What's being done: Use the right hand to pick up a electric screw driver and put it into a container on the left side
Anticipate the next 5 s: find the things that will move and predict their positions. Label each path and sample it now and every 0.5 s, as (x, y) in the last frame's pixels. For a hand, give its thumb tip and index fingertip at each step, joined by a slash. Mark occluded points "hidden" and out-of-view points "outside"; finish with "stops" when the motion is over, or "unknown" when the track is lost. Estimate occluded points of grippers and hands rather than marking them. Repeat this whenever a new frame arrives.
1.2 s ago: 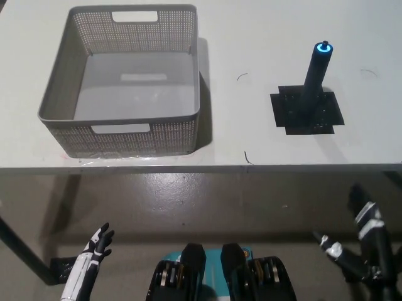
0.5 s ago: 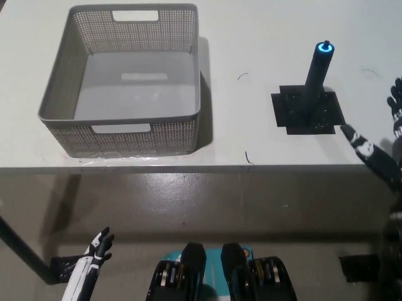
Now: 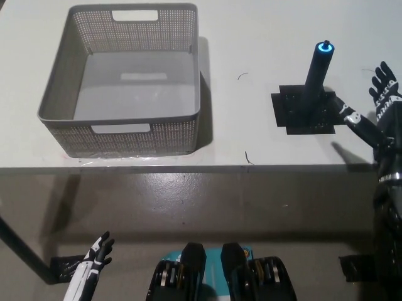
black cylindrical electric screwdriver: (315, 80) (315, 80) (315, 80) (315, 80) (316, 84) (319, 90) (317, 86) (293, 20) (212, 6) (141, 19) (155, 80)
left: (108, 233)/(114, 240) (109, 235)/(115, 243) (110, 238)/(115, 246) (112, 241)/(117, 248) (114, 242)/(119, 249) (116, 242)/(121, 249) (116, 241)/(121, 248) (116, 243)/(121, 250) (119, 251)/(124, 259) (129, 252)/(141, 266) (139, 248)/(155, 270)
right: (333, 99)/(383, 63) (317, 96)/(358, 68) (307, 98)/(340, 76) (291, 85)/(328, 72) (291, 75)/(316, 62) (301, 75)/(302, 57) (300, 69)/(303, 50) (276, 0)/(281, 0) (193, 0)/(196, 0) (114, 0)/(116, 0) (133, 70)/(131, 46)

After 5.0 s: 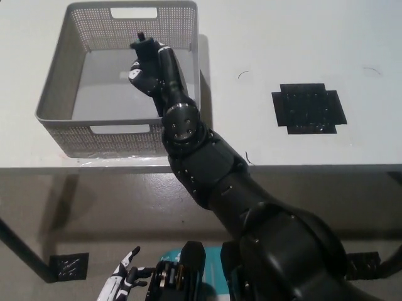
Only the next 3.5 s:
black cylindrical electric screwdriver: (155, 80) (155, 88) (145, 100) (143, 102) (143, 102) (148, 101) (162, 98) (178, 95)
left: (139, 248)/(155, 270) (144, 244)/(157, 268) (148, 248)/(155, 272) (147, 251)/(155, 273) (144, 252)/(157, 272) (129, 271)/(133, 278) (122, 271)/(127, 279) (122, 265)/(127, 272)
right: (133, 70)/(131, 46) (132, 66)/(143, 38) (120, 57)/(149, 16) (162, 69)/(197, 17) (269, 114)/(312, 58) (312, 261)/(352, 221) (309, 299)/(344, 275) (308, 295)/(341, 262)

